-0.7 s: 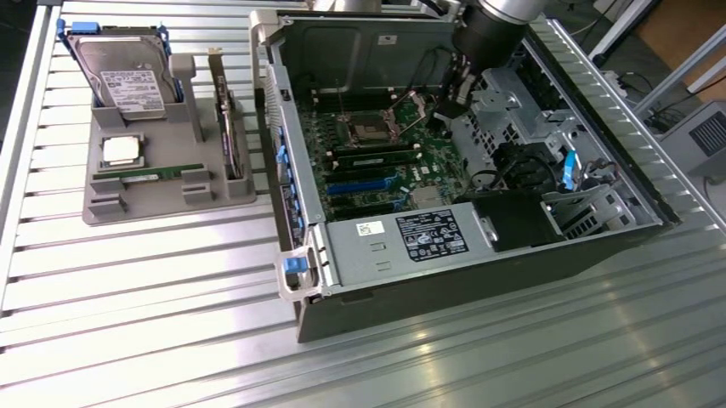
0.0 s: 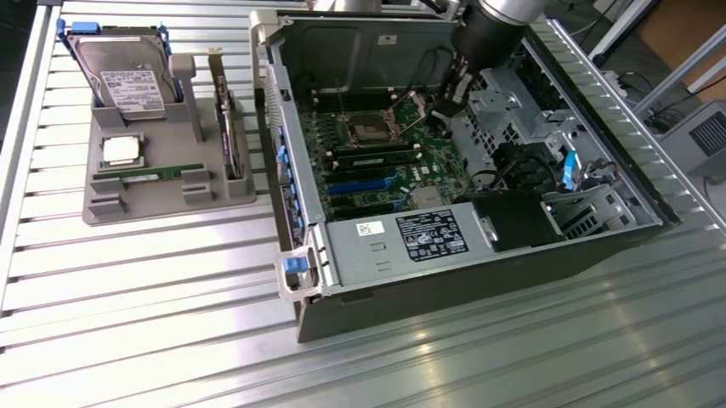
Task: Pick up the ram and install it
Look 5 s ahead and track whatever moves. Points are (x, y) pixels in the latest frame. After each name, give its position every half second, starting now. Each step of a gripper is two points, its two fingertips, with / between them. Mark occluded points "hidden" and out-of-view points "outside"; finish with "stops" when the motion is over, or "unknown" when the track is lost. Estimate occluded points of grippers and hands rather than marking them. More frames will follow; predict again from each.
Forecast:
gripper: (433, 127)/(433, 127) (429, 117)/(429, 117) (429, 116)/(429, 116) (429, 115)/(429, 115) stops

